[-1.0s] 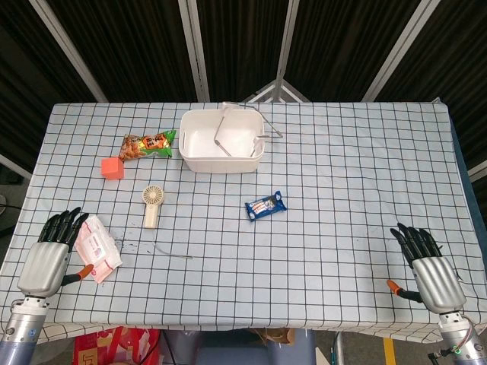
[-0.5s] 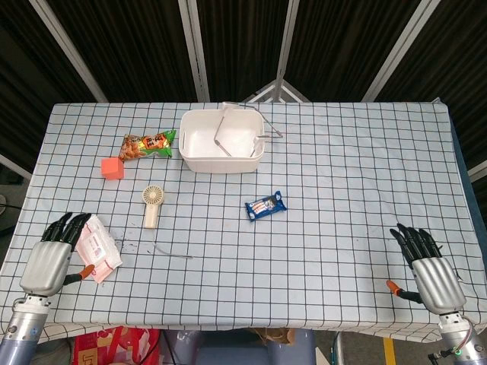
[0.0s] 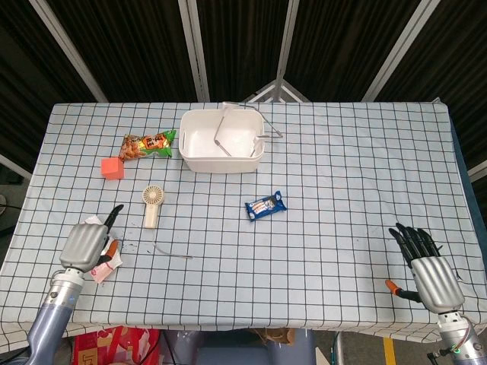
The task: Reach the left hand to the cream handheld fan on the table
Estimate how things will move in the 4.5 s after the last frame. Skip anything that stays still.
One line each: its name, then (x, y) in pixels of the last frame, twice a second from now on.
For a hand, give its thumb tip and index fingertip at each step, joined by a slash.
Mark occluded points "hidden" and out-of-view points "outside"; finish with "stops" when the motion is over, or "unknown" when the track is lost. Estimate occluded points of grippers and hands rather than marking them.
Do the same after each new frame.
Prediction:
left hand: (116, 241)/(123, 205) (144, 239)/(151, 206) (141, 236)/(146, 204) (144, 238)/(149, 206) (143, 238)/(148, 206) (143, 235)/(148, 205) (144, 236)/(150, 205) (145, 238)/(150, 204) (147, 235)/(152, 203) (147, 233)/(152, 202)

